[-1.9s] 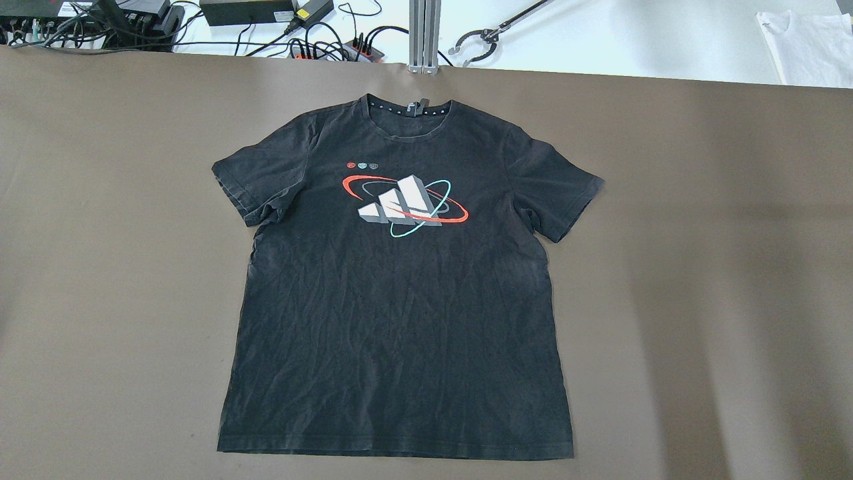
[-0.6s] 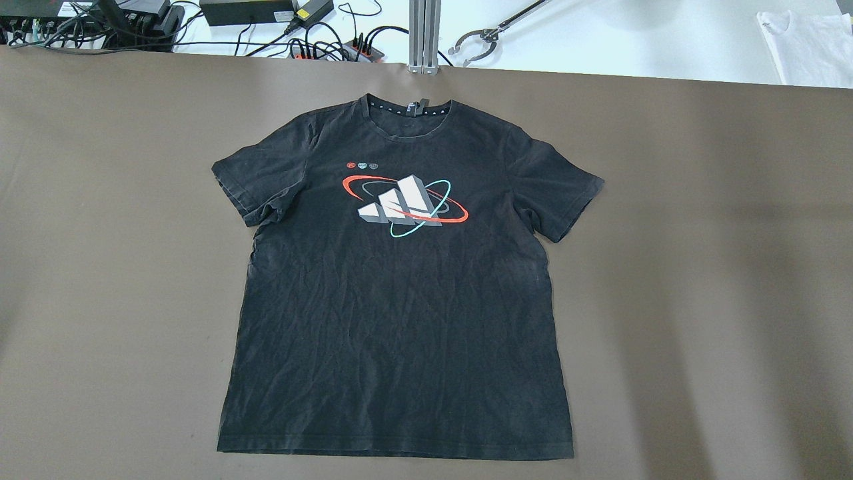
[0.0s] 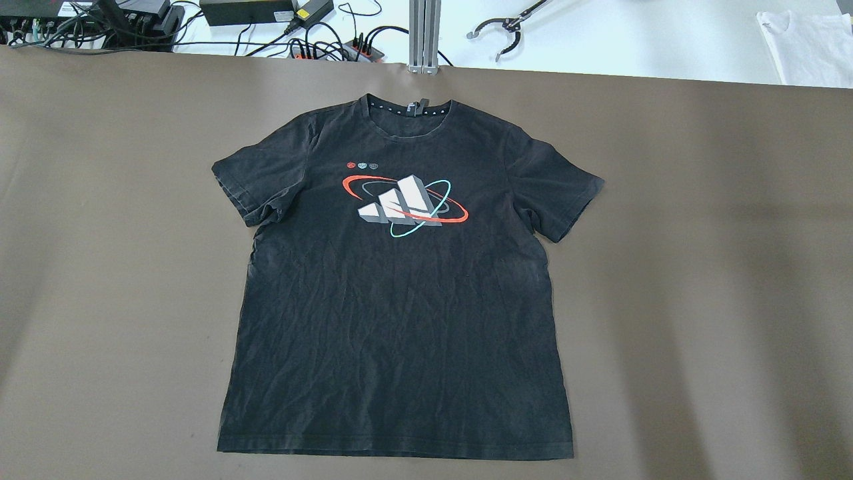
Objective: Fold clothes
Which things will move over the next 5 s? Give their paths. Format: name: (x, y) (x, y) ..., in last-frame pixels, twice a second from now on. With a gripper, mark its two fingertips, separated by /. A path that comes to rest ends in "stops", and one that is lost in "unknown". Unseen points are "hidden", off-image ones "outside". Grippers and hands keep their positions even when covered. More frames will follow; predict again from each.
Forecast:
robot's left gripper: outside outside outside (72, 88)/(119, 108) (157, 126)/(198, 142) (191, 156)/(226, 171) (212, 164)/(234, 175) (216, 167)/(232, 175) (224, 170)/(225, 170) (241, 156)/(242, 157) (304, 139)/(305, 139)
robot's right gripper: outside outside (842, 173)/outside (704, 182)/(753, 172) (661, 191)/(708, 183) (655, 195)/(702, 186) stops

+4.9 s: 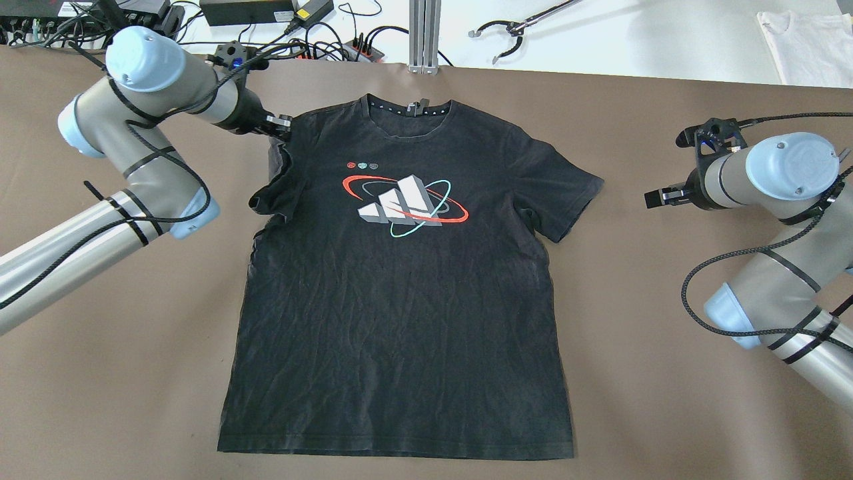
robot's left gripper: (288, 137)/(288, 137) (357, 154)/(358, 154) (369, 158)/(372, 158) (357, 143)/(386, 143) (349, 143)/(392, 143) (348, 144)/(391, 144) (347, 144)/(390, 145) (346, 144)/(389, 144) (329, 136)/(372, 139) (310, 133)/(352, 137) (302, 136)/(343, 141)
robot's right gripper: (653, 199)/(699, 190) (654, 199)/(700, 190) (653, 199)/(699, 190) (639, 187)/(684, 182) (607, 166)/(648, 169) (582, 173)/(619, 177) (591, 179)/(609, 180) (593, 174)/(594, 174) (560, 147)/(560, 147) (495, 139)/(495, 139) (441, 163)/(441, 163)

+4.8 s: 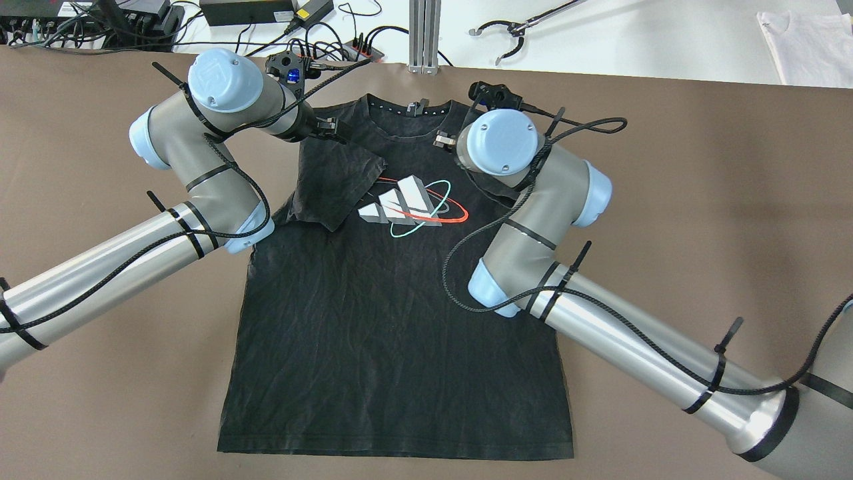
robot's left gripper: (304, 135)/(345, 140) (301, 136)/(342, 140) (299, 133)/(340, 137) (295, 135)/(336, 138) (279, 177)/(320, 173) (269, 256)/(310, 243) (251, 357)/(293, 340) (235, 421)/(279, 405) (199, 435)/(246, 425) (203, 438)/(236, 432) (207, 439)/(236, 435)
robot's right gripper: (461, 153)/(462, 153) (425, 168)/(425, 168) (419, 168)/(423, 170) (427, 176)/(462, 181) (470, 203)/(515, 209) (507, 277)/(554, 290) (499, 341)/(543, 360) (510, 388)/(554, 408) (533, 412)/(578, 430) stops

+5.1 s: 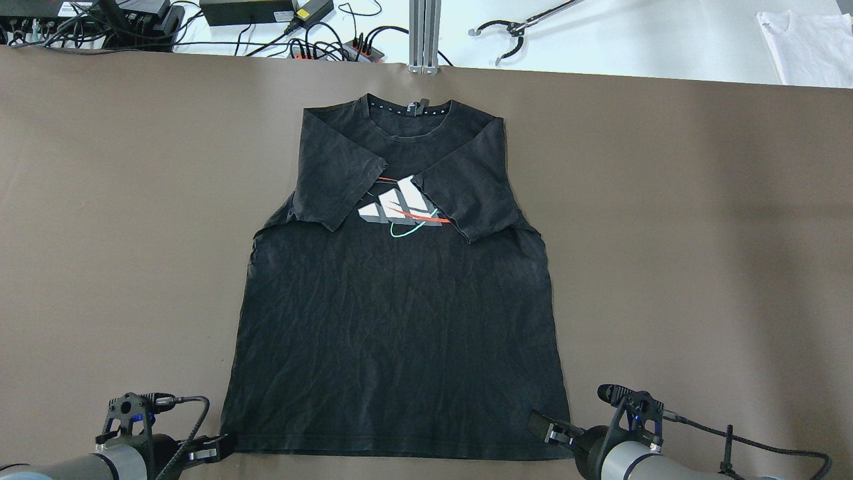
black printed T-shirt: (399, 289) (399, 289) (399, 289) (399, 289) (399, 289) (399, 289) (399, 289) (399, 289) (399, 289) (400, 287) (404, 271)
robot's left gripper: (208, 441)/(237, 437) (214, 445)/(236, 442) (216, 446)/(233, 444) (225, 445)/(233, 444) (230, 445)/(232, 445) (231, 445)/(232, 445) (233, 445)/(234, 445) (233, 445)/(234, 445) (236, 443)/(237, 443) (242, 411)/(243, 411) (252, 323)/(254, 323)
robot's right gripper: (534, 416)/(579, 433) (534, 416)/(578, 433) (534, 416)/(579, 433) (534, 416)/(579, 433) (549, 426)/(594, 442) (553, 437)/(584, 448) (557, 443)/(576, 450) (561, 444)/(574, 448) (565, 445)/(566, 446) (552, 431)/(553, 431) (576, 363)/(577, 364)

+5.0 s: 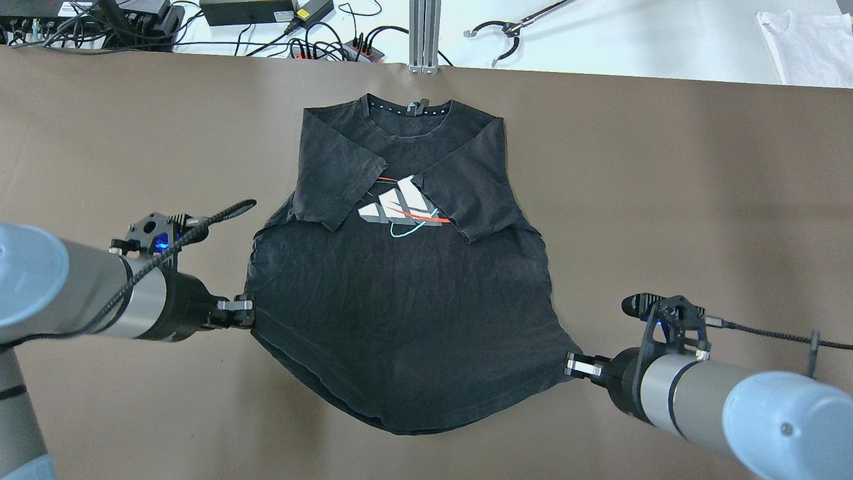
black printed T-shirt: (404, 271) (405, 265) (396, 320) (389, 356) (391, 349) (393, 329) (390, 309) (388, 294) (388, 288) (388, 282) (388, 280)
robot's left gripper: (252, 320)/(254, 319) (236, 288)/(238, 288) (186, 434)/(188, 435) outside (209, 405)/(210, 405) (226, 263)/(228, 263) (230, 211)/(231, 211) (240, 185)/(242, 184) (254, 172)/(255, 172) (263, 178)/(265, 178) (272, 180)/(273, 180)
robot's right gripper: (577, 360)/(579, 361) (588, 350)/(589, 350) (584, 479)/(585, 479) outside (581, 478)/(582, 478) (590, 359)/(592, 359) (575, 311)/(577, 311) (567, 276)/(568, 276) (562, 261)/(563, 261) (560, 260)/(561, 260) (550, 253)/(558, 254)

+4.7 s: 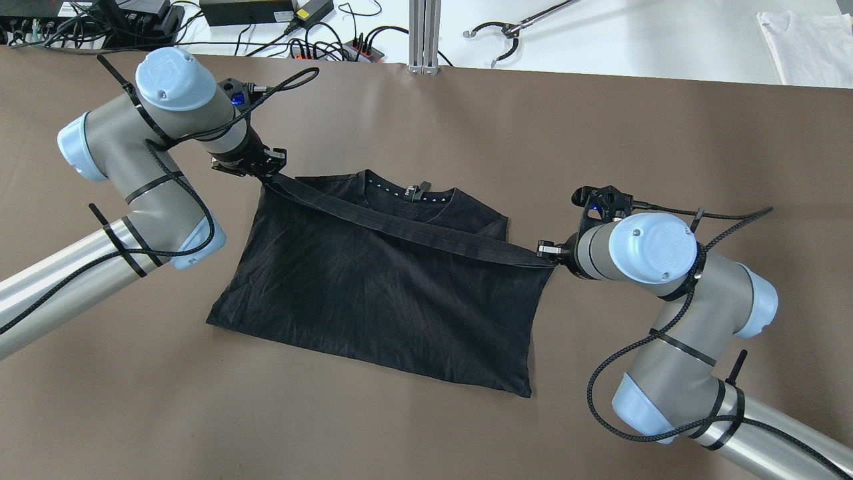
black printed T-shirt: (388, 280) (388, 280) (388, 280) (388, 280) (388, 280) (386, 277) (383, 274) (374, 252) (368, 230) (369, 221) (367, 220)
robot's left gripper: (268, 179)/(269, 179) (269, 176)/(273, 175) (219, 185)/(259, 189) (183, 259)/(221, 268) (203, 312)/(234, 321) (222, 321)/(235, 325) (222, 304)/(224, 304) (219, 215)/(221, 215) (254, 140)/(255, 141) (276, 114)/(278, 115) (257, 90)/(288, 102)
robot's right gripper: (558, 258)/(560, 258) (544, 251)/(562, 254) (533, 251)/(578, 254) (535, 252)/(580, 255) (536, 253)/(581, 256) (537, 254)/(582, 256) (537, 253)/(582, 256) (536, 253)/(581, 256) (537, 254)/(582, 257) (537, 254)/(582, 257) (527, 250)/(571, 258)

